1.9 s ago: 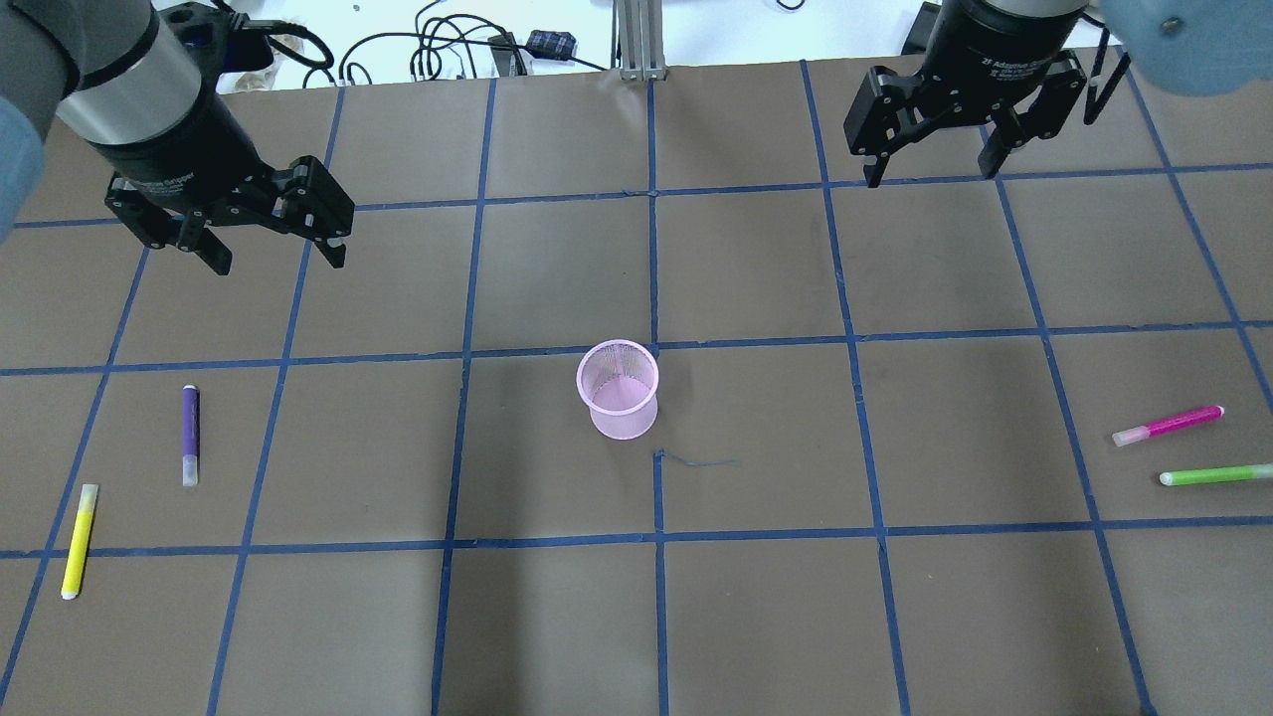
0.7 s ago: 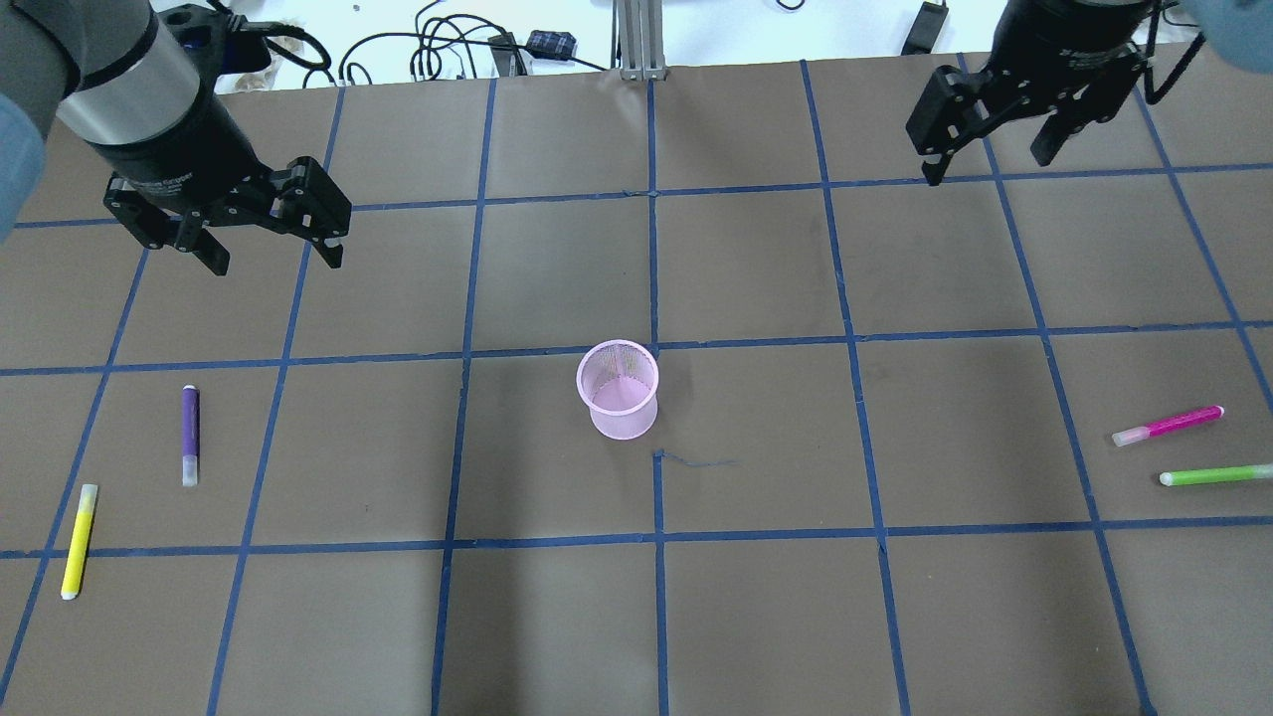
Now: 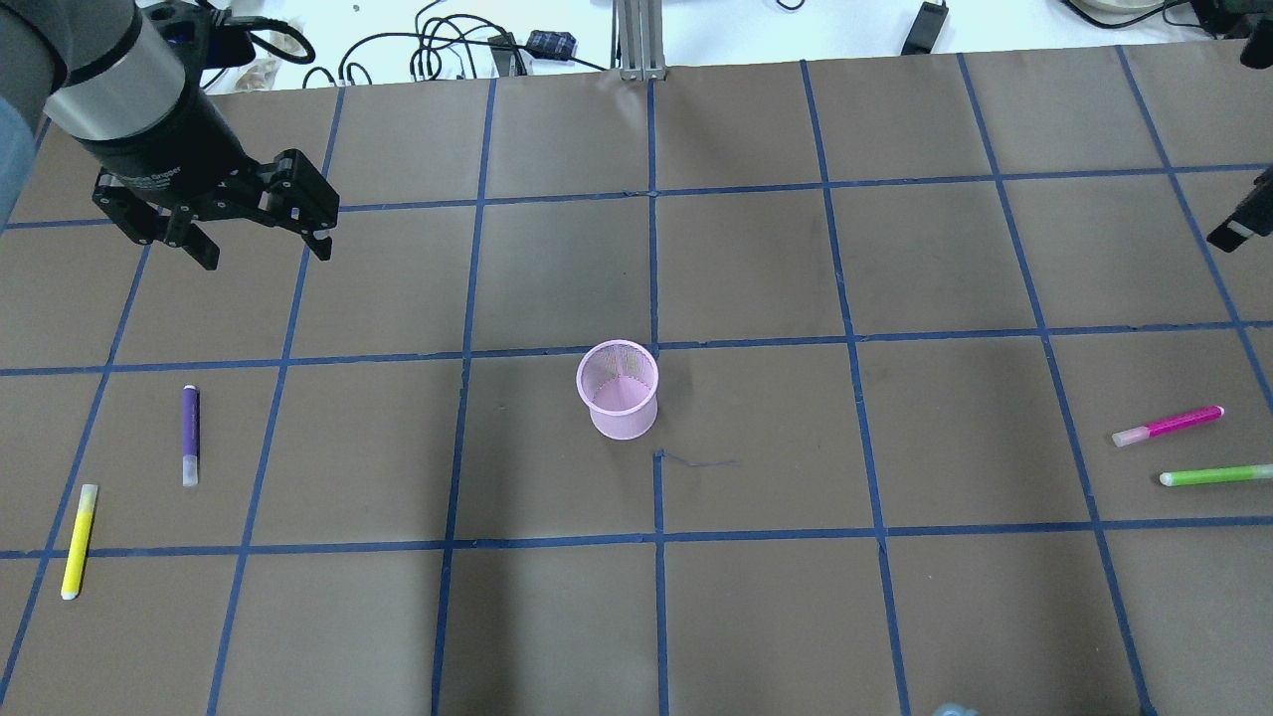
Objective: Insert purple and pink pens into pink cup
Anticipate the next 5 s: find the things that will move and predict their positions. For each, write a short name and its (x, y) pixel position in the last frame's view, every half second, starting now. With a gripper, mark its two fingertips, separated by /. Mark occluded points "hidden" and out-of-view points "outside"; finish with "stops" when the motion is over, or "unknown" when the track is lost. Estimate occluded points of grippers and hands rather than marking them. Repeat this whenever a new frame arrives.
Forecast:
purple pen: (191, 436) (191, 436) (191, 436) (191, 436) (191, 436) (191, 436) (191, 436) (192, 435) (186, 421) (158, 377) (140, 348)
pink pen: (1168, 426) (1168, 426) (1168, 426) (1168, 426) (1168, 426) (1168, 426) (1168, 426) (1168, 423) (1160, 395) (1133, 319) (1063, 274)
robot's left gripper: (221, 261)/(323, 251) (148, 261)/(245, 239) (70, 316)/(158, 287) (100, 365)/(177, 340) (131, 392)/(201, 368) (152, 401)/(216, 378) (170, 405)/(219, 387) (187, 400)/(206, 393) (183, 389)/(195, 385) (134, 333)/(148, 329) (141, 304)/(155, 301)
robot's right gripper: (1220, 242)/(1264, 189) outside outside outside/(1238, 361) (1247, 440)/(1197, 373) (1222, 439)/(1179, 377) (1208, 432)/(1179, 390) (1203, 422)/(1184, 396) (1203, 400)/(1195, 387) (1209, 325)/(1203, 311) (1109, 254)/(1104, 239)

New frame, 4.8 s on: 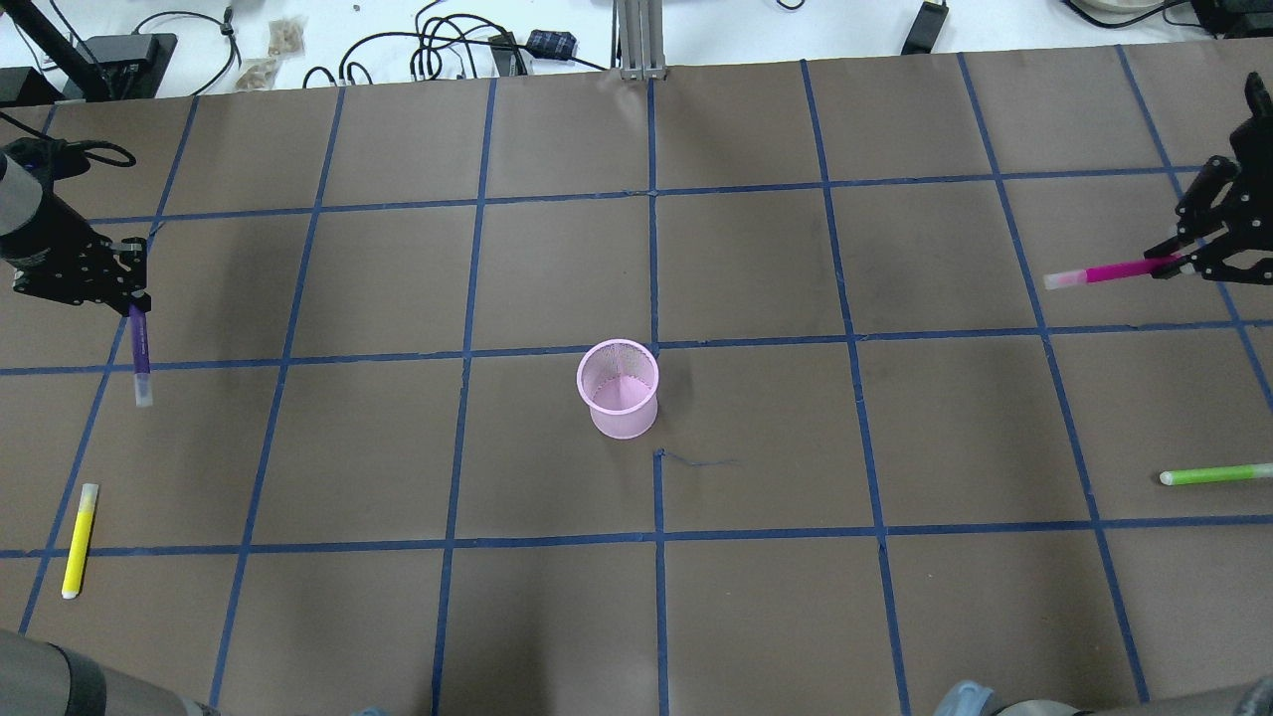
purple pen: (139, 350) (142, 345) (145, 340) (147, 336) (149, 336) (151, 330) (175, 286) (281, 267) (425, 264) (546, 269) (572, 301)
pink pen: (1116, 271) (973, 280) (830, 289) (711, 307) (666, 349) (634, 379) stops
robot's left gripper: (133, 312)/(147, 308) (145, 296)/(160, 293) (142, 292)/(157, 289) (142, 292)/(157, 289) (143, 293)/(157, 290) (145, 288)/(160, 285) (154, 248)/(169, 246) (269, 175)/(284, 172) (425, 166)/(440, 162) (526, 216)/(540, 210) (557, 252)/(571, 246)
robot's right gripper: (1157, 274)/(1152, 259) (1005, 239)/(1002, 223) (832, 264)/(832, 248) (729, 325)/(730, 310) (685, 361)/(685, 346) (678, 366)/(678, 348) (691, 337)/(693, 268) (784, 259)/(802, 173) (846, 244)/(897, 165) (828, 231)/(917, 181) (797, 212)/(900, 195)

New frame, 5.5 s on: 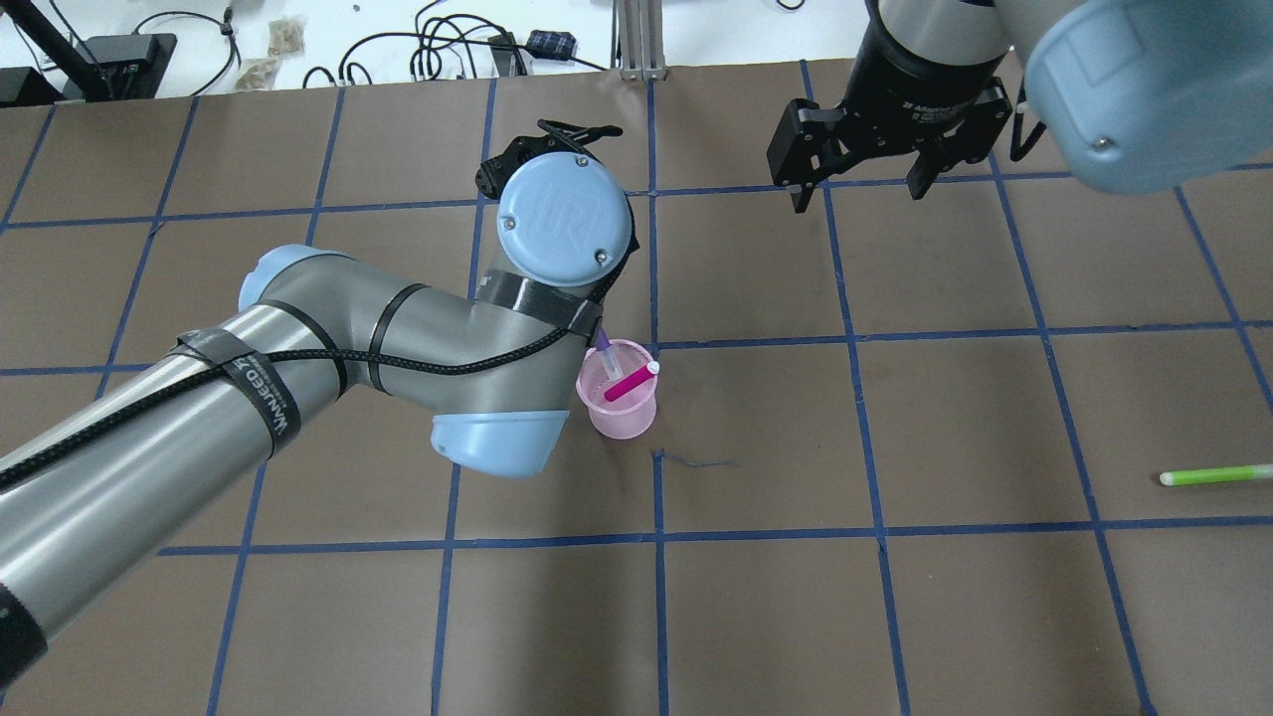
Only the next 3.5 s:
purple pen: (599, 334) (601, 361) (605, 374) stops
robot's left gripper: (564, 276)/(578, 270) (566, 305)/(580, 299) (571, 317)/(584, 311) (568, 316)/(592, 306) (538, 281)/(612, 248) (438, 222)/(525, 197) (318, 217)/(414, 202) (275, 258)/(374, 248)
robot's right gripper: (800, 203)/(908, 192) (803, 199)/(914, 194) (806, 199)/(917, 195) (838, 188)/(950, 187) stops

